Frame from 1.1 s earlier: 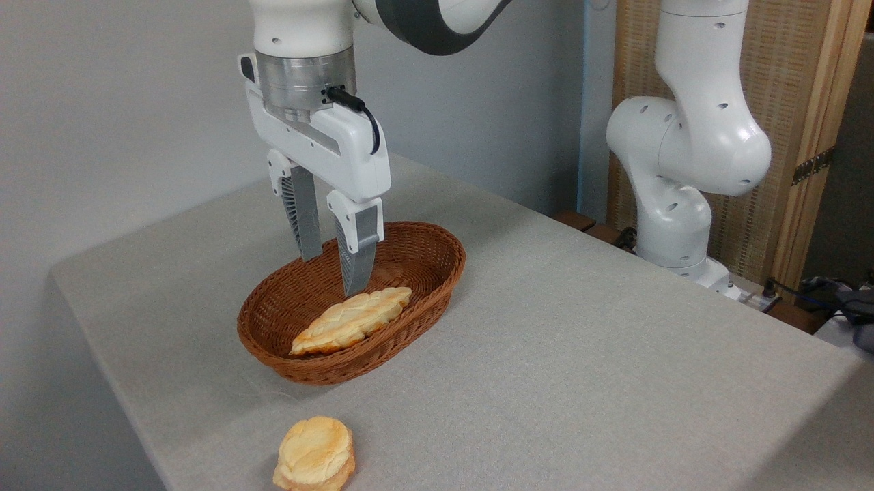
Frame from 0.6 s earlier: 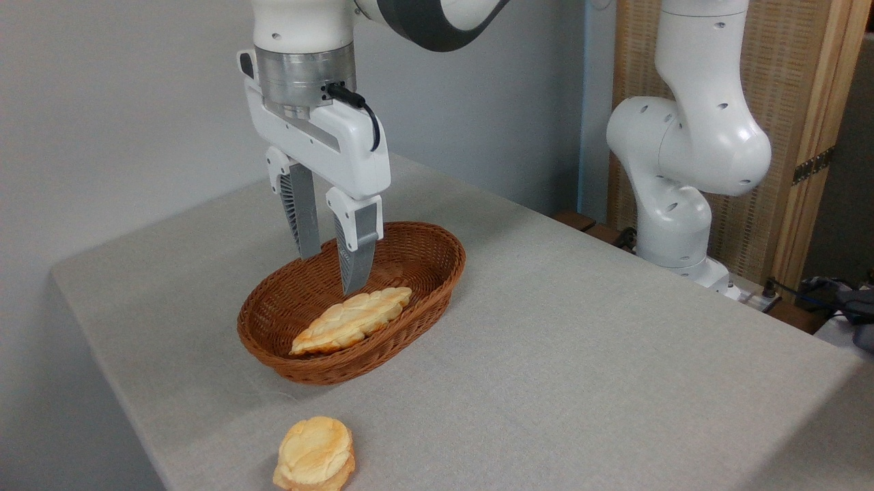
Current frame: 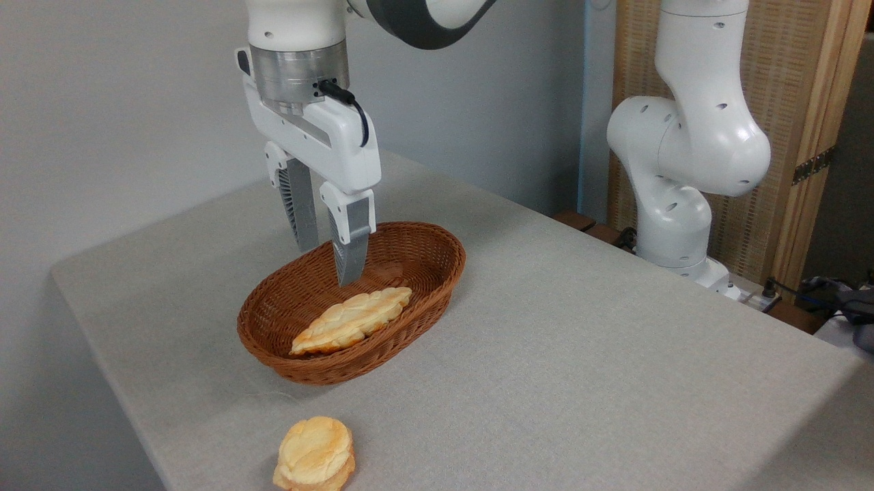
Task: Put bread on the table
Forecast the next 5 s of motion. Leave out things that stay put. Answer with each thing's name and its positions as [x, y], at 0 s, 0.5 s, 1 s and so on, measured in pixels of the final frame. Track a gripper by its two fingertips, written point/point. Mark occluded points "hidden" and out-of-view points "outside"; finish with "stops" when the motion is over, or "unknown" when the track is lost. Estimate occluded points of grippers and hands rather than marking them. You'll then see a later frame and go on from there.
long leaf-shaped bread: [352, 321] [353, 321] [353, 322] [354, 322] [354, 323] [351, 321] [341, 314] [330, 303] [331, 303] [378, 329] [402, 348]
robot gripper: [307, 250]/[345, 285] [323, 272]/[359, 305] [339, 294]/[373, 325] [348, 308]/[381, 338] [350, 311]/[378, 336] [352, 310]/[370, 327] [344, 300]/[362, 316] [333, 286]/[352, 302] [334, 283]/[357, 299] [379, 306]/[405, 327] [401, 319]/[431, 348]

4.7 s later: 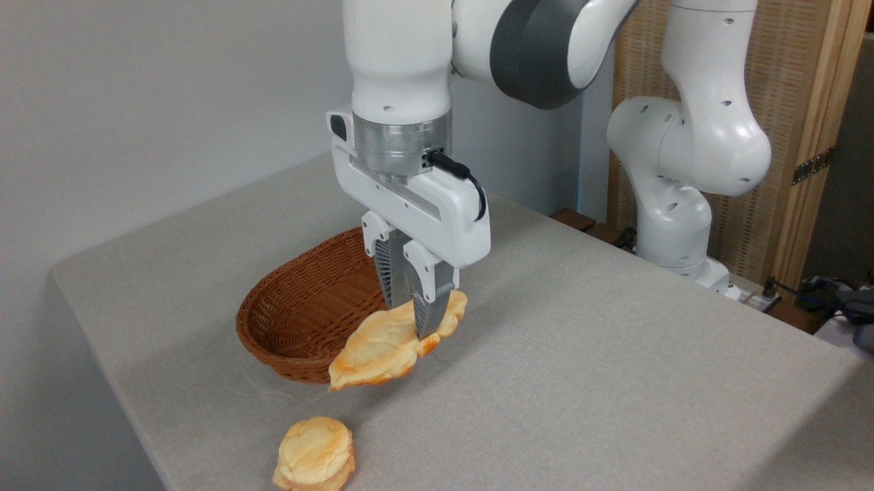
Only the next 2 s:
long leaf-shaped bread: [396, 341] [406, 352] [399, 371] [407, 389] [410, 393]
robot gripper: [397, 318]/[423, 340] [404, 321]/[436, 353] [389, 310]/[432, 351] [342, 273]/[387, 312] [308, 241]/[348, 277]

